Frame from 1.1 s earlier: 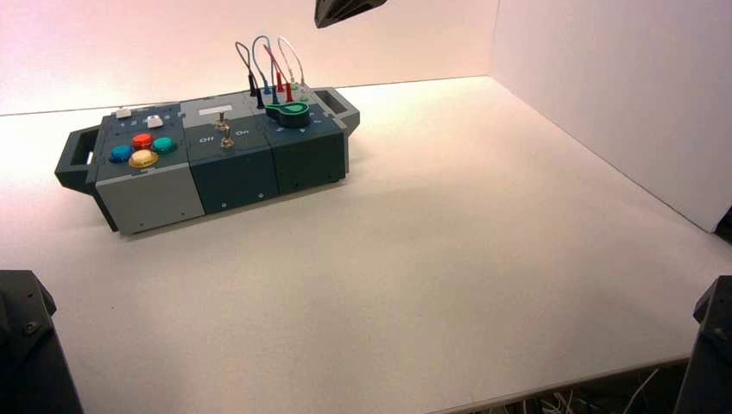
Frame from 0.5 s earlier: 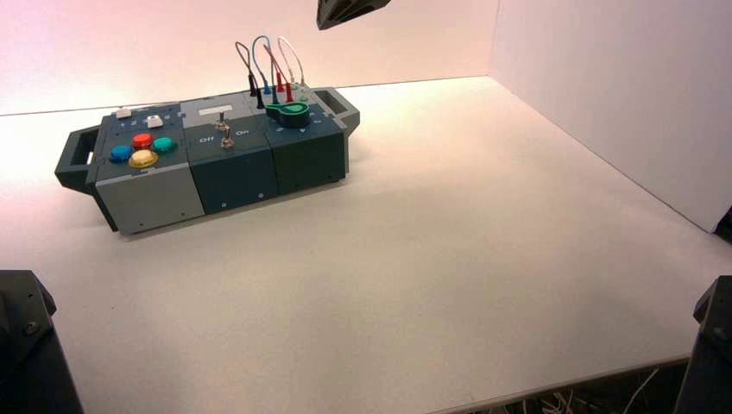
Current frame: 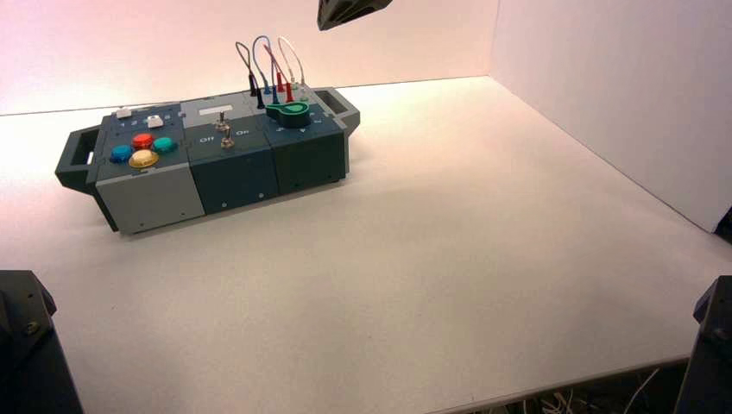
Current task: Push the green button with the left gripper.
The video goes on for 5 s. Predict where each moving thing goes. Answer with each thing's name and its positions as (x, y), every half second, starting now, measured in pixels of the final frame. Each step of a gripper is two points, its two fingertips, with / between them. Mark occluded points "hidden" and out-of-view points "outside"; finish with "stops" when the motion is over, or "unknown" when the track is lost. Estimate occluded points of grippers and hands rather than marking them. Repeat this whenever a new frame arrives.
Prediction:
robot's left gripper: outside outside (57, 49)/(57, 49) (90, 76)/(90, 76) (113, 95)/(113, 95) (133, 114)/(134, 114) (142, 117)/(142, 117) (150, 134)/(150, 134) (157, 146)/(157, 146) (162, 144)/(163, 144) (153, 124)/(153, 124)
robot's right gripper: (326, 17)/(327, 17) (338, 18)/(338, 18) (345, 20)/(345, 20) (345, 20)/(345, 20) (347, 24)/(348, 24) (355, 24)/(355, 24) (357, 27)/(357, 27) (358, 31)/(359, 31) (360, 36)/(361, 36) (363, 36)/(363, 36) (365, 14)/(365, 14)

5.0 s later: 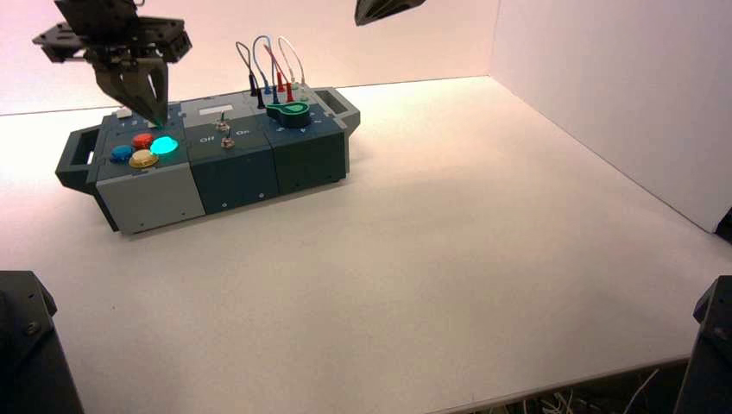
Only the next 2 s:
robot's left gripper: (153, 124)/(153, 124) (144, 94)/(144, 94) (142, 91)/(142, 91) (141, 87)/(141, 87) (136, 76)/(137, 76)
robot's right gripper: (365, 14)/(365, 14) (366, 7)/(366, 7) (369, 9)/(369, 9) (382, 7)/(382, 8) (391, 11)/(392, 11)

